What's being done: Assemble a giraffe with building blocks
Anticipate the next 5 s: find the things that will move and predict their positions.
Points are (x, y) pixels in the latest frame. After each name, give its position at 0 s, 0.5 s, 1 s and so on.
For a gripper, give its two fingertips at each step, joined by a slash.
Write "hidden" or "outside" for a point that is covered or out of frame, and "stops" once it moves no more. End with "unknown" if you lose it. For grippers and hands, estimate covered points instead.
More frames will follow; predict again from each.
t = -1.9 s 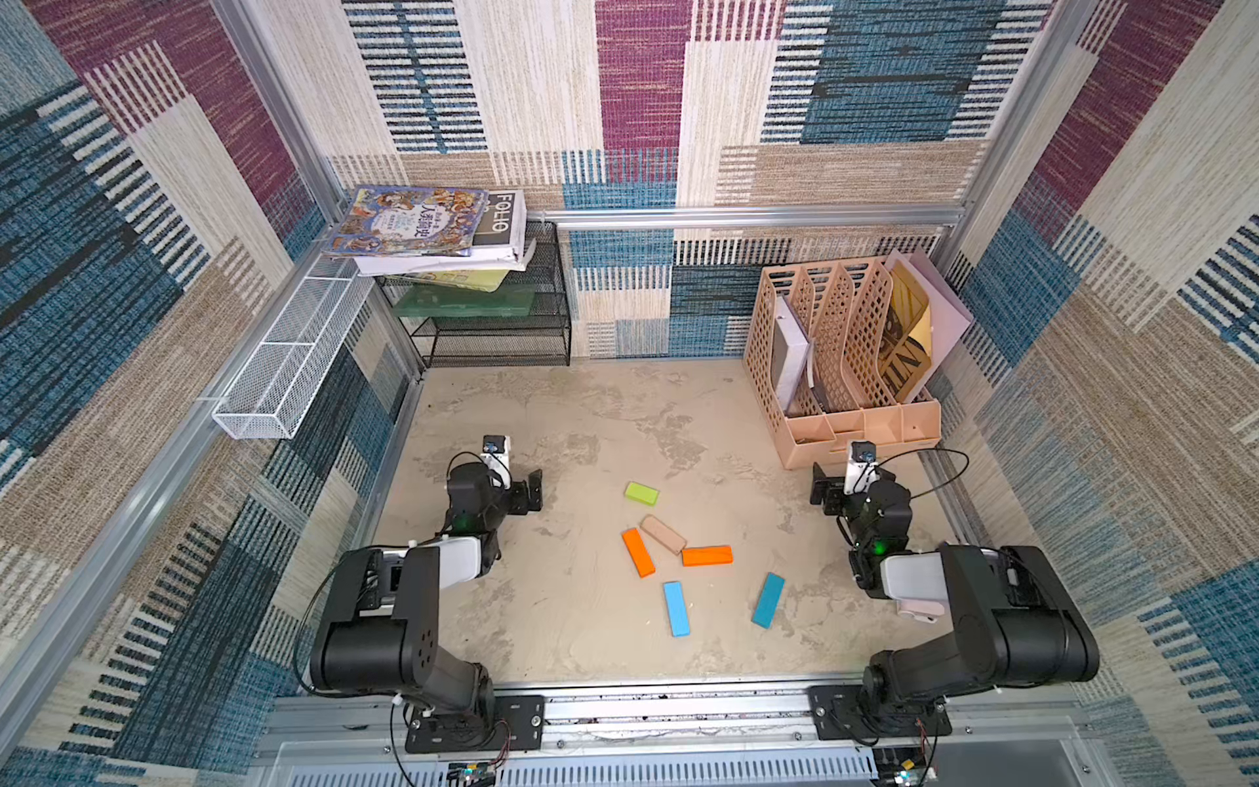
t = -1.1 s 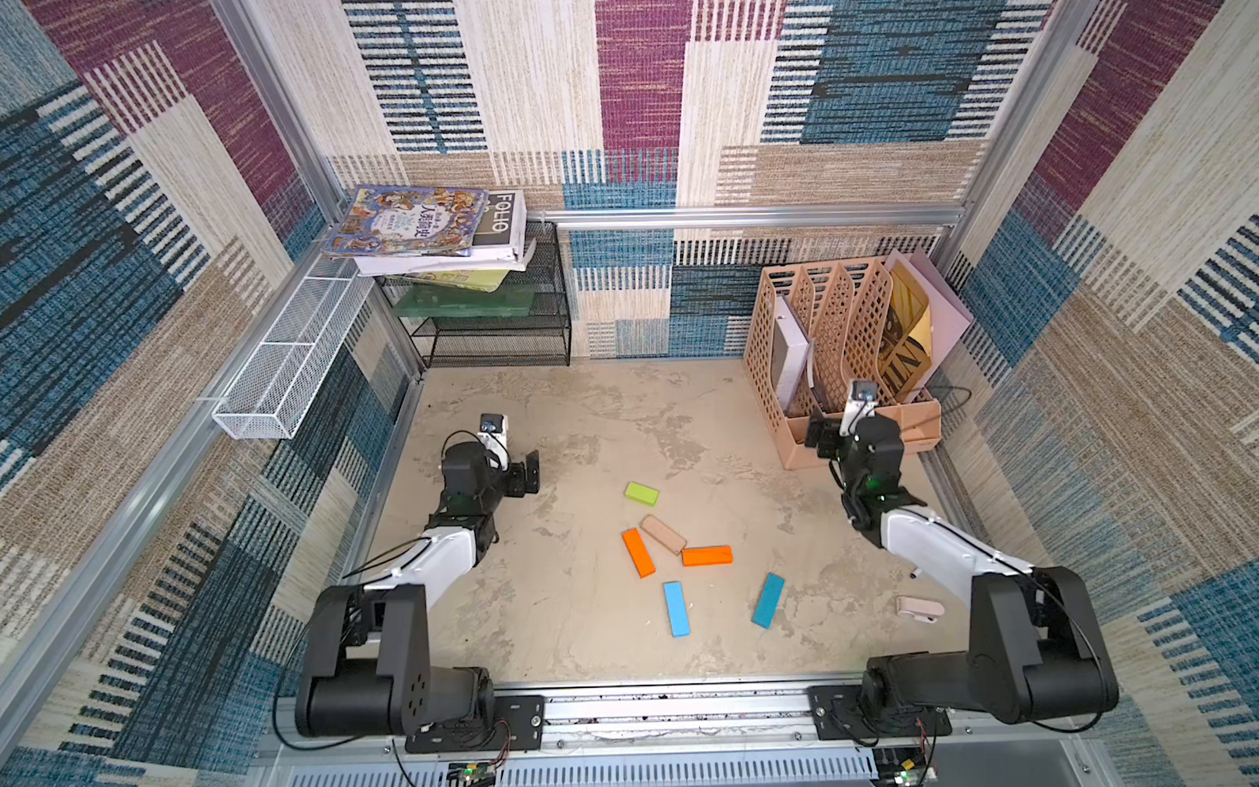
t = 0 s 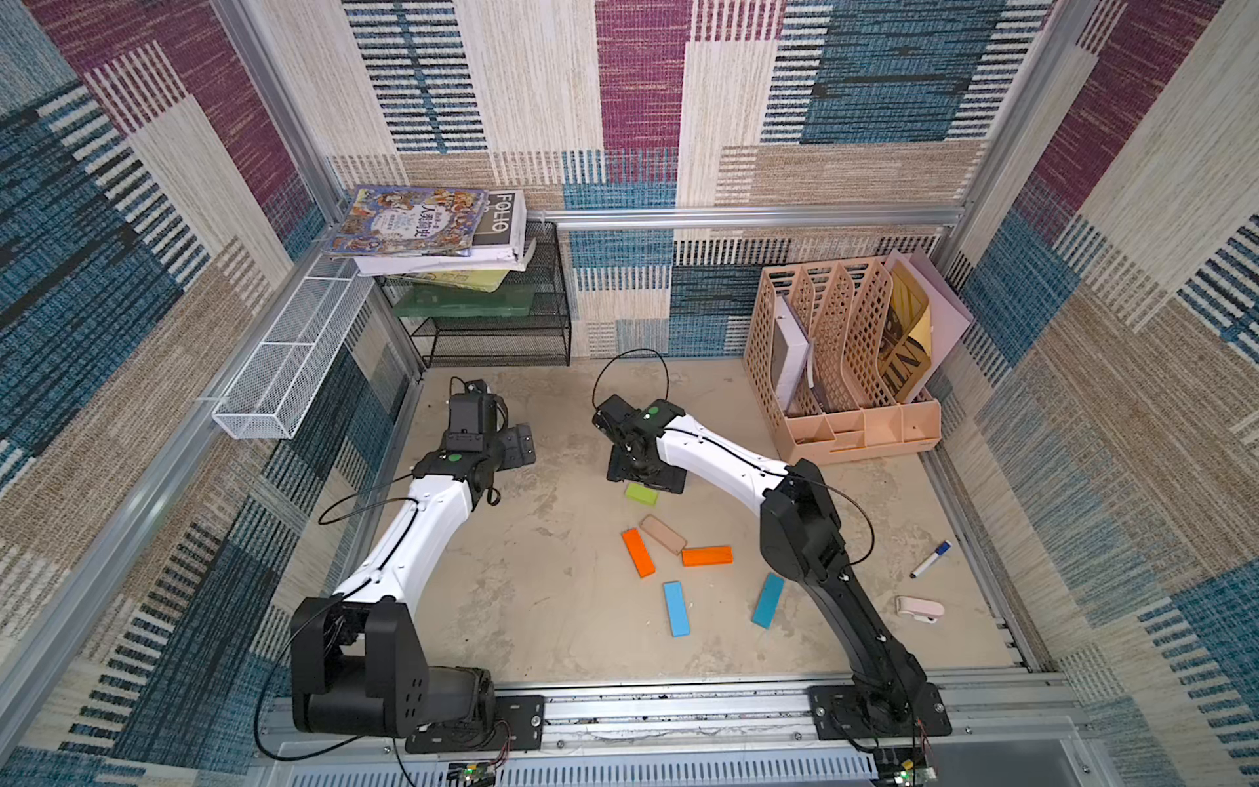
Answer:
lime green block: (641, 492) (641, 492) (651, 480) (665, 464) hidden hidden hidden (661, 429) stops
natural wood block: (663, 533) (663, 533) (663, 533) (663, 533) (663, 533) (663, 533) (663, 533) (663, 533) (663, 533) (663, 533) (680, 502)
robot's right gripper: (626, 475)/(672, 483) (625, 485)/(668, 495) (631, 488)/(657, 493) (660, 450)/(687, 450) (656, 427)/(684, 424) (647, 431)/(676, 428) (642, 418)/(681, 412) (642, 518)/(670, 499) (644, 533)/(671, 514) (653, 527)/(665, 520) (677, 490)/(690, 486)

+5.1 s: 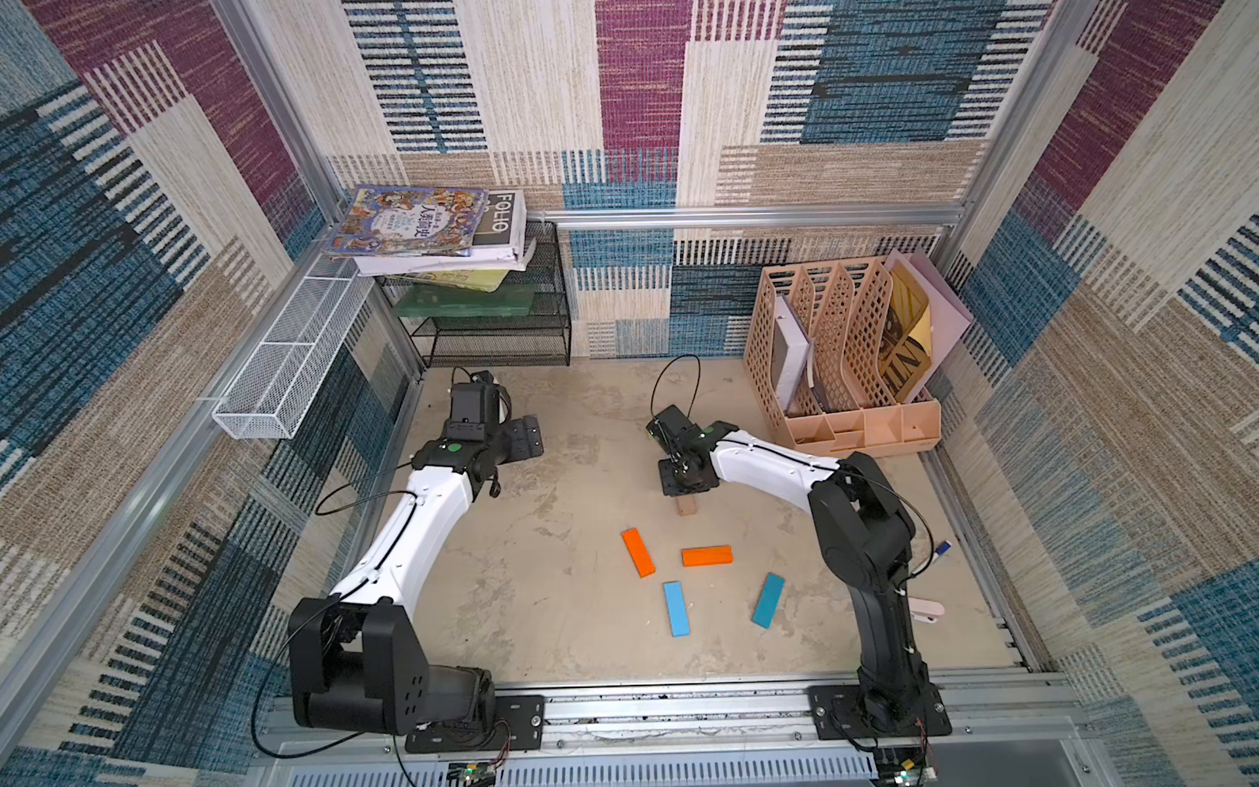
natural wood block: (685, 494) (672, 477) (667, 466) (671, 458) (671, 454) hidden hidden hidden hidden (669, 451) (669, 451)
robot's right gripper: (676, 483)/(689, 481) (666, 468)/(679, 467) (662, 456)/(676, 456) (665, 450)/(680, 450) (663, 448)/(677, 447) (663, 445)/(677, 444) (652, 456)/(681, 451) (626, 533)/(654, 518) (602, 546)/(629, 530) (615, 548)/(641, 533) (620, 550)/(646, 536)

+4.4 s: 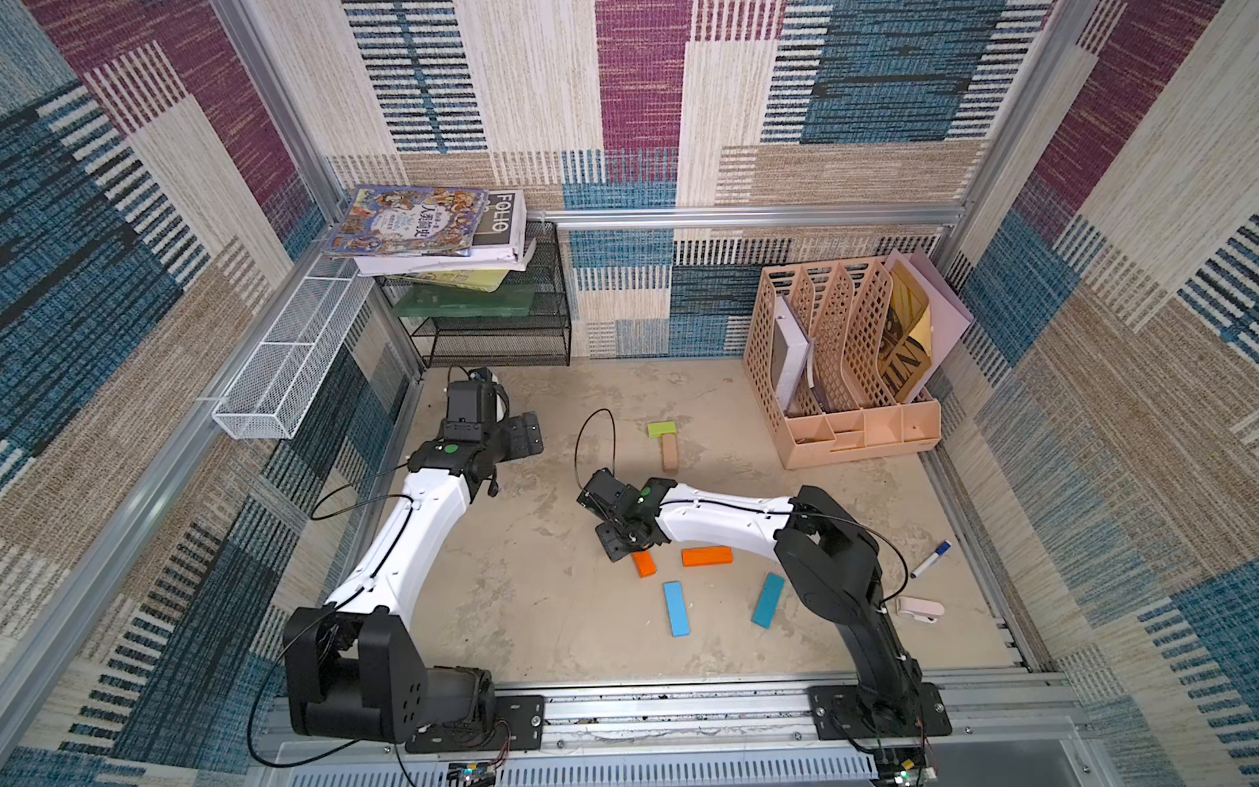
orange block: (637, 551) (643, 555) (647, 559) hidden hidden hidden hidden hidden hidden (629, 596) (659, 545)
robot's right gripper: (611, 544)/(638, 529) (620, 552)/(646, 537) (610, 566)/(636, 551) (609, 572)/(636, 556) (615, 586)/(642, 570) (615, 604)/(643, 587) (614, 611)/(645, 589) (617, 611)/(647, 588) (614, 610)/(643, 588) (614, 596)/(630, 585) (653, 525)/(670, 522)

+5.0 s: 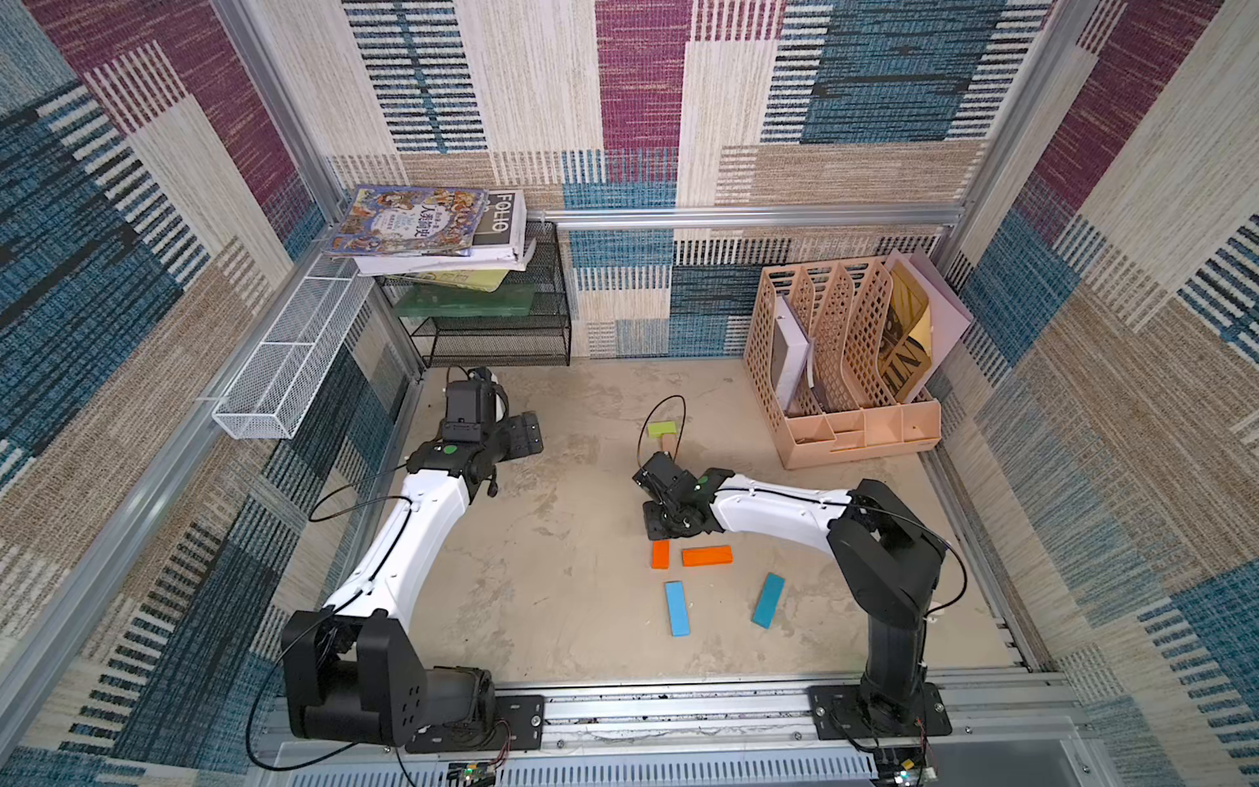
orange block: (659, 545) (660, 547) (661, 549) (666, 543) (678, 517) (673, 503) (671, 497) stops
robot's right gripper: (653, 525)/(670, 522) (653, 517)/(681, 514) (644, 534)/(668, 529) (658, 532)/(672, 529) (670, 501)/(683, 501) (669, 492)/(683, 491) (664, 485)/(679, 485) (665, 482)/(680, 481) (665, 481)/(680, 481) (666, 478)/(680, 478) (658, 476)/(690, 474)

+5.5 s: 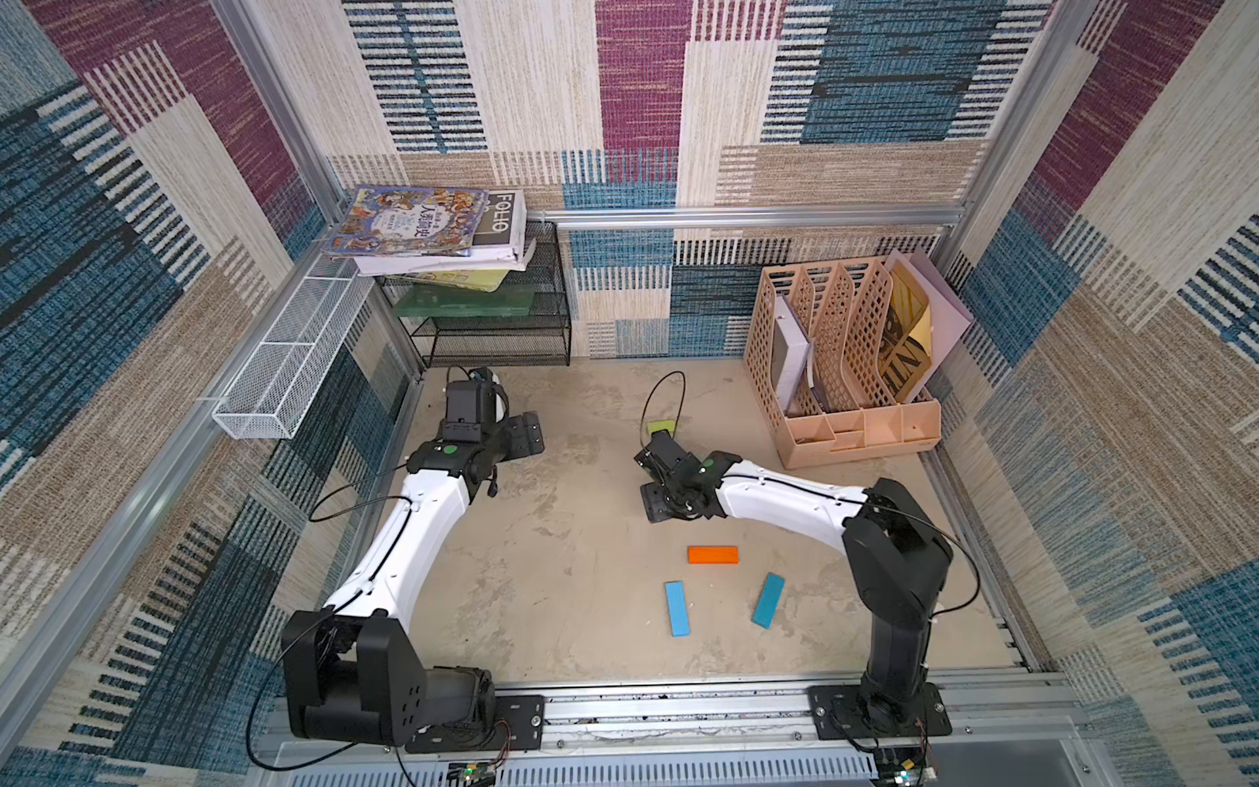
orange block: (712, 555) (712, 555) (716, 555) (720, 555) (719, 554) (709, 549) (712, 541) (722, 537) (715, 511) (710, 496) (710, 496)
robot's right gripper: (652, 502)/(685, 493) (677, 546)/(718, 519) (692, 562)/(727, 540) (694, 551)/(732, 529) (703, 567)/(739, 544) (709, 559)/(730, 546) (694, 543)/(715, 531) (709, 526)/(723, 520) (749, 394)/(755, 391) (703, 426)/(722, 417) (696, 496)/(717, 484)

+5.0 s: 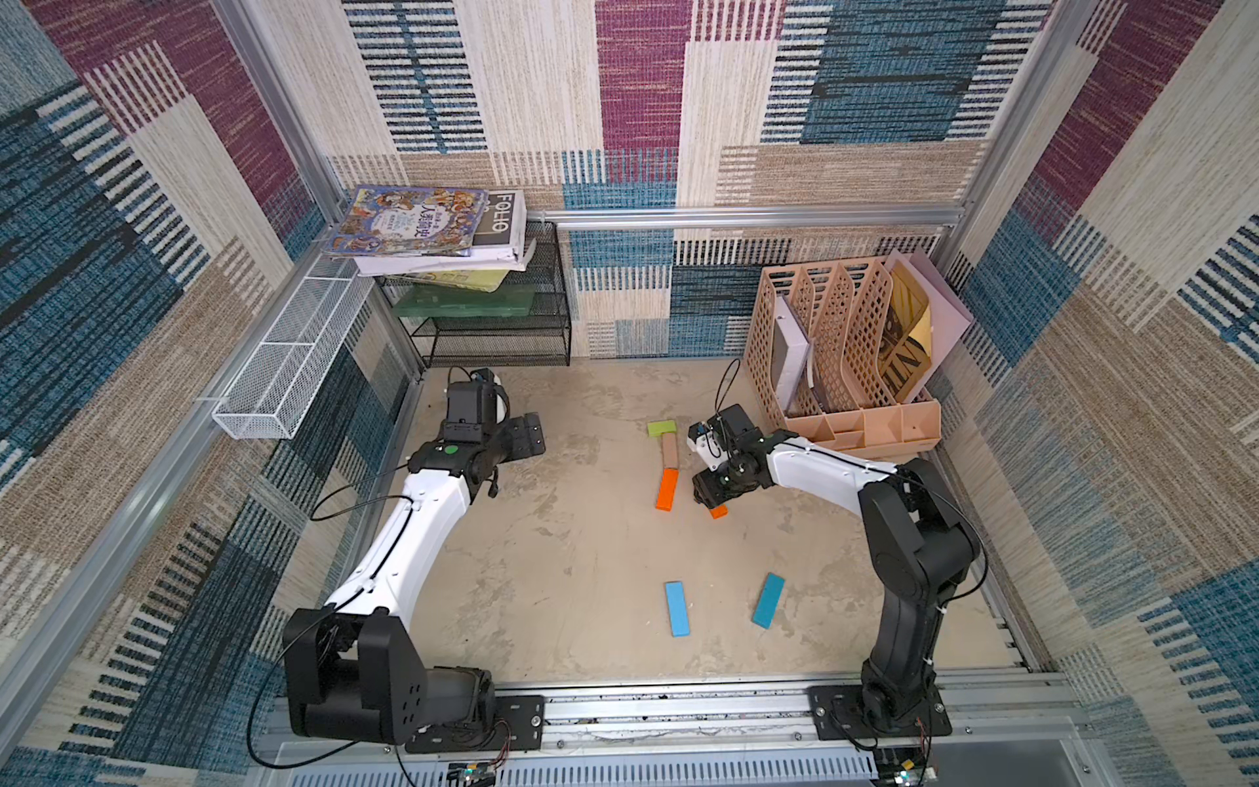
orange block: (710, 496) (710, 496) (710, 496) (710, 496) (710, 496) (710, 496) (710, 496) (713, 490) (730, 444) (729, 419) (722, 474)
robot's right gripper: (696, 496)/(717, 484) (666, 487)/(690, 475) (659, 492)/(685, 488) (660, 491)/(686, 488) (663, 491)/(689, 487) (663, 485)/(689, 480) (706, 497)/(731, 492) (702, 500)/(726, 495) (719, 475)/(731, 474) (720, 412)/(728, 399) (728, 496)/(726, 482)

